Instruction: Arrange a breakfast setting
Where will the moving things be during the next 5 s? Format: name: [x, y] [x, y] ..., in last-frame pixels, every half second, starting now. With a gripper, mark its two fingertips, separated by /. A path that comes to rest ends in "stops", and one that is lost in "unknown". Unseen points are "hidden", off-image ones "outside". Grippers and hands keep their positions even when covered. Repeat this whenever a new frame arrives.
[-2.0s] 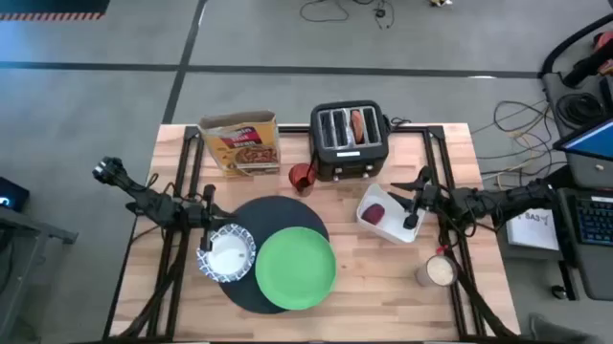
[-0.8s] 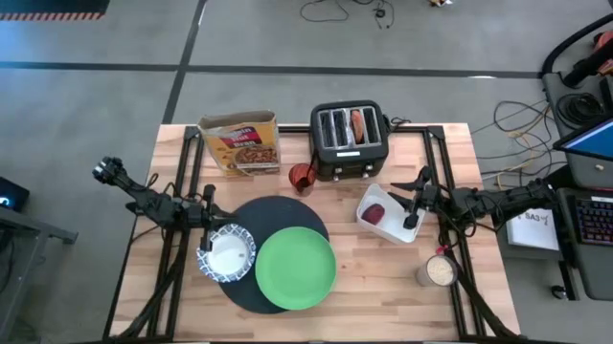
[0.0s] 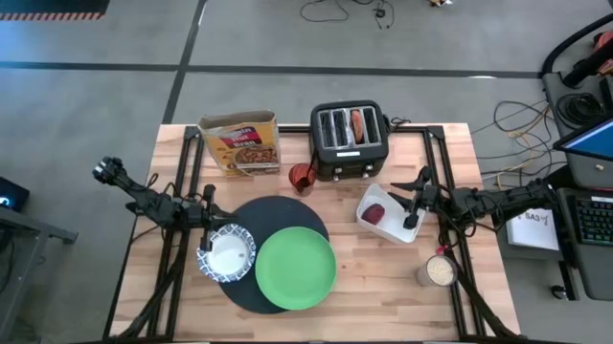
robot's left gripper: [238, 219]/[238, 219] [238, 219]/[238, 219] [238, 219]/[238, 219] [238, 219]/[238, 219] [220, 198]/[220, 198] [213, 185]/[213, 185] [214, 170]/[214, 170] [210, 171]/[211, 172] [213, 158]/[226, 164] [202, 151]/[216, 155] [204, 148]/[218, 154]
robot's right gripper: [385, 195]/[387, 188] [385, 195]/[387, 188] [385, 195]/[387, 188] [385, 195]/[387, 188] [387, 190]/[389, 183] [393, 173]/[395, 167] [383, 173]/[386, 166] [378, 175]/[381, 169] stops

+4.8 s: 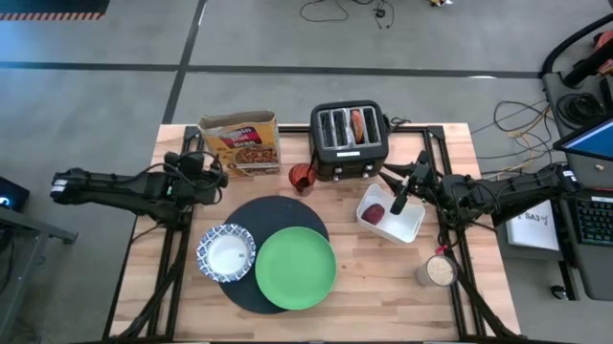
yellow cereal box: [241, 145] [241, 145] [242, 145] [242, 145] [242, 145] [252, 146] [262, 147] stops
robot's left gripper: [204, 148]/[217, 154] [214, 151]/[227, 157] [222, 145]/[231, 151] [197, 134]/[197, 134] [178, 123]/[178, 123] [215, 138]/[215, 138] [222, 164]/[222, 164] [239, 190]/[239, 190] [228, 172]/[241, 183] [233, 171]/[245, 180] [241, 171]/[253, 180]

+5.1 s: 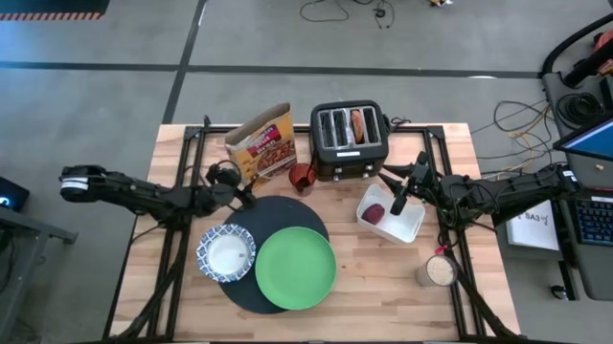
yellow cereal box: [262, 147] [262, 144] [256, 137] [268, 126] [266, 151] [263, 167] [260, 171] [257, 175] [271, 181] [270, 178] [243, 216]
blue and white patterned bowl: [226, 252] [226, 252] [226, 252] [226, 252] [227, 252] [228, 246] [230, 233] [232, 220] [220, 234] stops
robot's left gripper: [244, 170]/[255, 179] [251, 168]/[261, 176] [256, 172]/[257, 172] [254, 160]/[254, 160] [240, 166]/[241, 166] [240, 193]/[240, 193] [238, 202]/[239, 203] [238, 195]/[244, 204] [246, 197]/[246, 197] [239, 192]/[239, 192] [209, 217]/[209, 217]

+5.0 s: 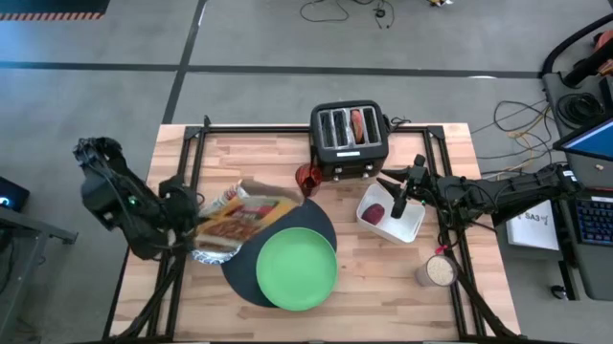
yellow cereal box: [243, 216] [207, 246] [180, 261] [169, 258] [161, 262] [170, 265] [173, 265] [173, 266] [175, 267] [186, 263] [228, 224]
robot's left gripper: [209, 217]/[209, 217] [181, 248]/[181, 248] [162, 259]/[162, 259] [149, 261]/[149, 261] [139, 269]/[139, 269] [140, 275]/[140, 275] [145, 273]/[145, 273] [145, 276]/[145, 276] [150, 280]/[150, 280] [157, 277]/[157, 277] [199, 236]/[199, 236]

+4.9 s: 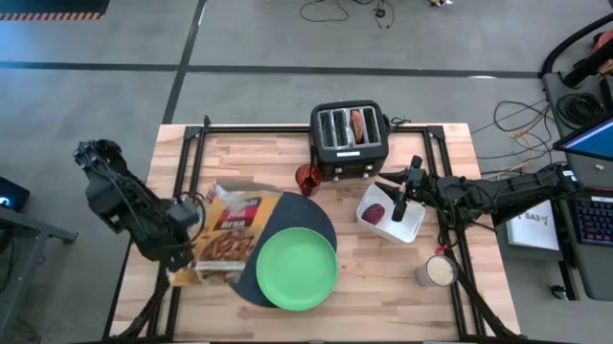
yellow cereal box: [226, 235] [236, 179] [243, 147] [243, 152] [239, 157] [236, 159] [237, 159] [238, 158] [239, 157] stops
robot's left gripper: [190, 247]/[190, 247] [221, 187]/[221, 187] [226, 164]/[226, 164] [232, 175]/[232, 175] [227, 184]/[231, 186] [224, 183]/[237, 192] [230, 182]/[242, 190] [233, 184]/[245, 191] [236, 184]/[246, 188] [241, 185]/[242, 186] [243, 184]/[243, 185]

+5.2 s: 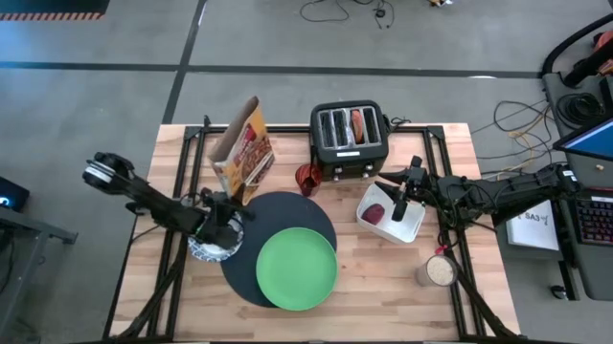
yellow cereal box: [242, 152] [219, 152] [193, 203] [228, 250] [238, 267] [217, 226] [235, 226] [243, 203] [234, 181] [219, 185] [202, 196]
blue and white patterned bowl: [216, 234] [216, 234] hidden [216, 234] [216, 234] [213, 219] [223, 200] [226, 202] stops
robot's left gripper: [244, 184]/[244, 184] [228, 188]/[228, 188] [191, 232]/[191, 232] [206, 281]/[206, 281] [202, 290]/[202, 290] [187, 250]/[187, 250] [203, 248]/[203, 248] [211, 222]/[211, 222] [199, 199]/[199, 199] [172, 212]/[172, 212] [168, 211]/[168, 211]
robot's right gripper: [375, 182]/[377, 175] [374, 182]/[377, 176] [374, 182]/[377, 176] [373, 187]/[375, 181] [366, 205]/[367, 198] [359, 207]/[359, 200] [358, 205]/[359, 198] [358, 203]/[359, 196] [358, 201]/[359, 195] stops

